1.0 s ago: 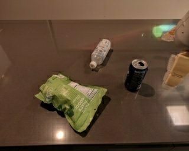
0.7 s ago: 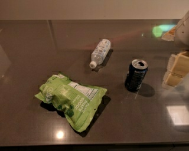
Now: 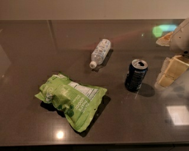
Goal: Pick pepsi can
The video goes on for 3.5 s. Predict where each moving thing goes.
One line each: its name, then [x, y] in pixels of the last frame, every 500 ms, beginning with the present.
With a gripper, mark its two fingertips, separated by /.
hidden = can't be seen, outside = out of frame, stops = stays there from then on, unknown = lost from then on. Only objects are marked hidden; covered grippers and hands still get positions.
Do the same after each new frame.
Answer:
dark blue pepsi can: [136, 75] [136, 75] [136, 75] [136, 75] [135, 74] [134, 69] [132, 58] [129, 49]
robot gripper: [157, 88]/[157, 42] [152, 89]/[151, 47] [146, 90]/[146, 52] [141, 88]/[141, 56] [136, 81]/[136, 63] [134, 75]/[135, 60] [131, 64]/[133, 47] [128, 55]/[132, 37]

